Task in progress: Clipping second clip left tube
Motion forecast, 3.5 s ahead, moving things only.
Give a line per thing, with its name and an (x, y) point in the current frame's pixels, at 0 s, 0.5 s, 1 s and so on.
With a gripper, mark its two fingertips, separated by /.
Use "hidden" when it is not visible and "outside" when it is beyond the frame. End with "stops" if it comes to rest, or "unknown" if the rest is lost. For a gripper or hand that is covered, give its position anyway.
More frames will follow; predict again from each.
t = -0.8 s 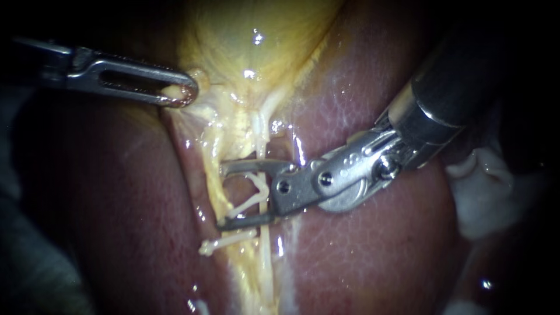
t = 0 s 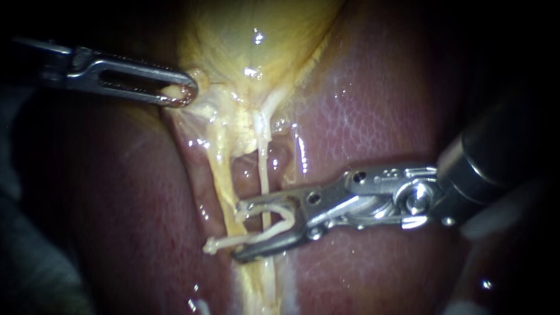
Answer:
white surgical clip: (267, 224) (269, 218) (262, 217) (253, 218) (241, 219) (219, 226) (214, 232) (215, 235)
right gripper: (238, 207)/(235, 255) (242, 207)/(237, 243) (234, 209)/(231, 241) (224, 210)/(222, 242) (211, 213)/(212, 244) (190, 221)/(193, 252) (184, 227)/(189, 258) (183, 233)/(188, 253)

